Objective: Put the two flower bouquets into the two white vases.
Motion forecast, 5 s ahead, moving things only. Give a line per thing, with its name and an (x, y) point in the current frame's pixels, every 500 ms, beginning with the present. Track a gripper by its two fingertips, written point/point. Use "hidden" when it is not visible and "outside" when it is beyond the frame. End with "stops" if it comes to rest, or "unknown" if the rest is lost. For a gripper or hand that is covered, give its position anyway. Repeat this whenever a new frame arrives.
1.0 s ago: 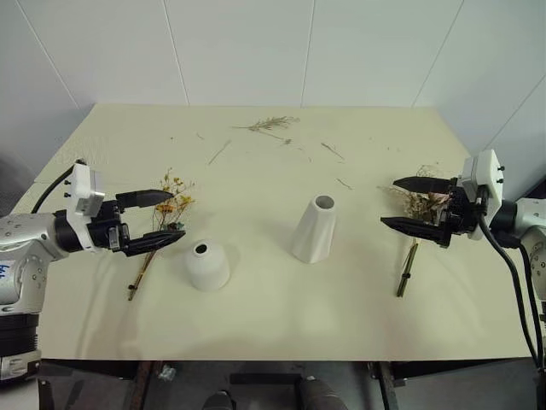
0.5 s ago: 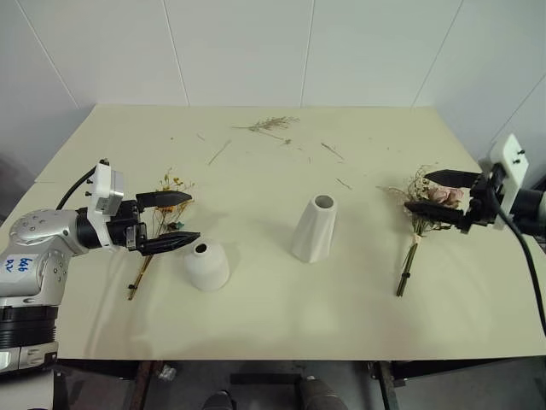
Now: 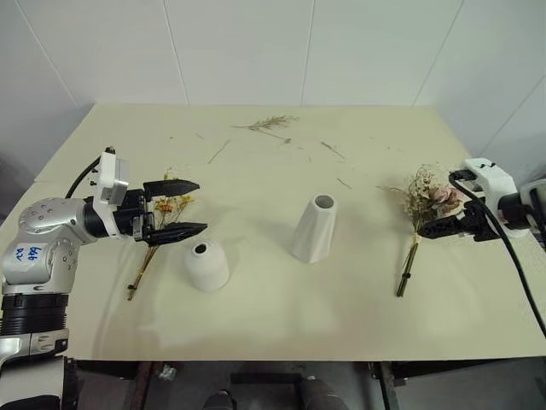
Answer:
pink rose and daisy bouquet: (424, 215) (424, 215) (420, 201) (416, 115) (467, 12) (434, 32) (402, 52) (367, 82) (344, 109) (338, 130) (338, 130)
left gripper: (200, 186)/(208, 225) (189, 187)/(198, 231) (181, 192)/(193, 235) (189, 181)/(199, 223) (192, 174)/(202, 215) (196, 171)/(206, 212) (200, 169)/(211, 209) (202, 167)/(213, 207) (202, 166)/(213, 206) (177, 170)/(193, 206) (135, 212)/(155, 231)
right gripper: (424, 225)/(418, 233) (406, 244)/(399, 253) (403, 236)/(400, 241) (393, 167)/(391, 172) (408, 76)/(404, 81) (378, 102)/(375, 106) (348, 127)/(345, 132) (327, 155)/(321, 162) (327, 159)/(311, 182) (350, 182)/(334, 217) (375, 190)/(363, 231)

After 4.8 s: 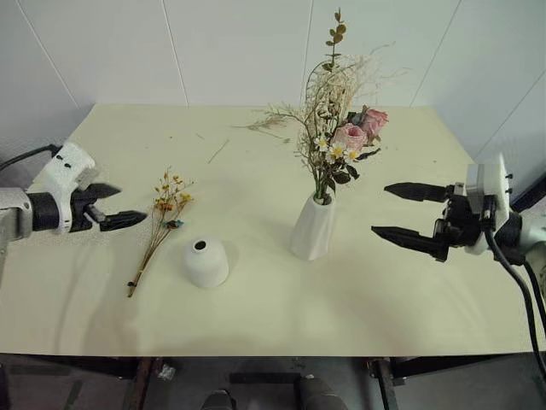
yellow dried flower bouquet: (161, 226) (161, 226) (161, 226) (161, 223) (156, 156) (156, 89) (173, 109) (171, 120) (172, 132) (173, 144) (171, 155)
left gripper: (121, 190)/(148, 215) (156, 244)/(165, 254) (165, 256)/(169, 261) (152, 249)/(155, 253) (161, 202)/(164, 205) (179, 155)/(182, 159) (198, 178)/(200, 182) (200, 187)/(203, 192) (203, 196)/(205, 200) (203, 204)/(205, 208) (201, 211)/(203, 215)
right gripper: (384, 188)/(371, 227) (361, 194)/(352, 237) (357, 200)/(347, 245) (359, 200)/(348, 243) (363, 199)/(352, 244) (360, 207)/(354, 255) (354, 205)/(350, 255) (350, 201)/(346, 250) (347, 199)/(343, 247) (345, 200)/(341, 247) (344, 198)/(338, 245)

